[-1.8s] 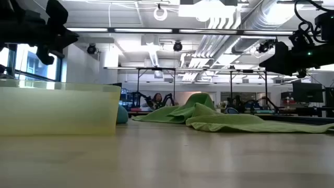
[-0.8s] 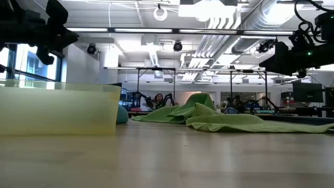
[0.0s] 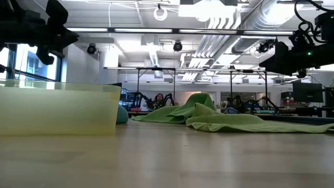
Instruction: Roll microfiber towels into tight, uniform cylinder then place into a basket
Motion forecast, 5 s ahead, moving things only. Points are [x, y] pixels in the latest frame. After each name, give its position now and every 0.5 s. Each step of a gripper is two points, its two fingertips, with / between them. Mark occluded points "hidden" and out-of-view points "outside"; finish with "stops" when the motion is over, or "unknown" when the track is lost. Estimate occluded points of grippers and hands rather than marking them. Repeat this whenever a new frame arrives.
robot's left gripper: [77, 36]/[78, 33] [77, 36]/[78, 33] [77, 36]/[78, 33] [77, 36]/[78, 33] [77, 36]/[78, 33] [77, 36]/[78, 33] [81, 29]/[82, 26] outside outside [145, 15]/[144, 12] [141, 39]/[136, 31]

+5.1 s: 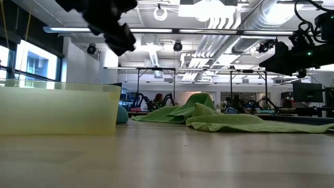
translucent yellow plastic basket: [56, 108] [56, 108] [56, 108] [60, 106] [53, 105] [41, 104] [31, 102] [25, 99] [31, 99] [32, 102] [32, 105]
robot's left gripper: [132, 45]/[126, 37] [71, 66]/[61, 59] [31, 64]/[16, 52] outside outside outside outside outside outside/[2, 90] outside/[12, 57] [65, 42]/[81, 27]

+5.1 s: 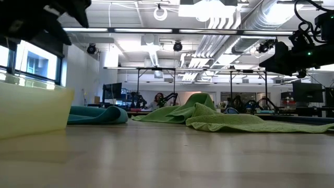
teal microfiber towel: [87, 115] [87, 115] [87, 115] [87, 115] [89, 114] [117, 101] [144, 87] [172, 73] stops
robot's left gripper: [76, 37]/[91, 22] [113, 63]/[119, 59] [117, 92]/[118, 96] [115, 106]/[114, 112] [119, 106]/[119, 106] [162, 63]/[162, 64] [183, 12]/[183, 12] outside outside outside outside
robot's right gripper: [259, 66]/[265, 69] [259, 66]/[265, 69] [259, 66]/[265, 70] [259, 66]/[265, 69] [259, 66]/[265, 70] [259, 66]/[265, 69] [259, 66]/[265, 70] [257, 61]/[261, 70] [256, 43]/[256, 53] [260, 27]/[259, 36] [249, 35]/[250, 44]

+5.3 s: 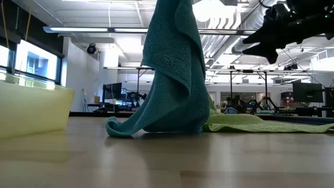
light green microfiber towel: [245, 122] [245, 122] [245, 122] [245, 122] [247, 120] [250, 117] [249, 116] [247, 116] [245, 116] [264, 116] [286, 116]
green microfiber towel: [182, 111] [182, 111] [182, 111] [182, 111] [181, 111] [180, 111] [182, 111] [185, 112] [188, 112] [211, 113] [238, 113]
robot's right gripper: [242, 44]/[241, 53] [243, 66]/[239, 74] [240, 98]/[236, 101] [244, 126]/[239, 124] [256, 128]/[253, 121] [268, 120]/[268, 111] [242, 100]/[246, 93] [202, 83]/[208, 84] [197, 112]/[203, 110] [228, 124]/[232, 120] [250, 114]/[256, 109]

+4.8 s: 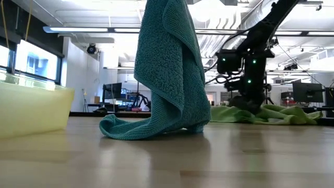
teal microfiber towel: [167, 76] [168, 76] [168, 87] [168, 97] [168, 108] [174, 106] [179, 104] [182, 103] [182, 103] [184, 99] [186, 96]
robot's left gripper: outside outside [176, 22]/[176, 22] [170, 64]/[170, 64] [178, 68]/[178, 68] [171, 71]/[171, 71] [173, 70]/[173, 70] [182, 63]/[182, 63] [182, 63]/[182, 63] [192, 55]/[192, 55] [190, 56]/[190, 56]
robot's right gripper: [248, 119]/[253, 114] [242, 99]/[249, 95] [210, 70]/[213, 72] [207, 70]/[209, 74] [188, 104]/[189, 100] [197, 94]/[201, 86] [189, 59]/[191, 63] [191, 70]/[197, 67] [191, 67]/[194, 66] [191, 73]/[196, 73] [200, 86]/[203, 80]

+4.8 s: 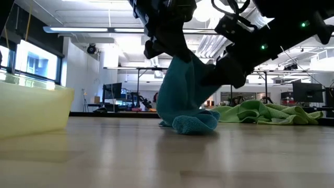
teal microfiber towel: [186, 95] [186, 98] [187, 98] [187, 98] [188, 97] [190, 96] [218, 91] [229, 92] [228, 87] [225, 86] [225, 86]
robot's left gripper: [190, 56]/[190, 56] [190, 56]/[190, 56] [189, 56]/[189, 56] [189, 56]/[189, 56] [191, 56]/[191, 56] [188, 60]/[191, 56] [195, 65]/[197, 62] [208, 51]/[211, 49] [226, 31]/[229, 28] [229, 28]/[230, 23] [227, 18]/[231, 16]
robot's right gripper: [201, 82]/[206, 76] [202, 87]/[203, 81] [207, 86]/[208, 83] [211, 91]/[212, 89] [210, 88]/[210, 88] [221, 79]/[221, 79] [228, 39]/[228, 39] [248, 35]/[248, 35] [235, 11]/[235, 11] [229, 16]/[229, 16] [233, 15]/[233, 15]

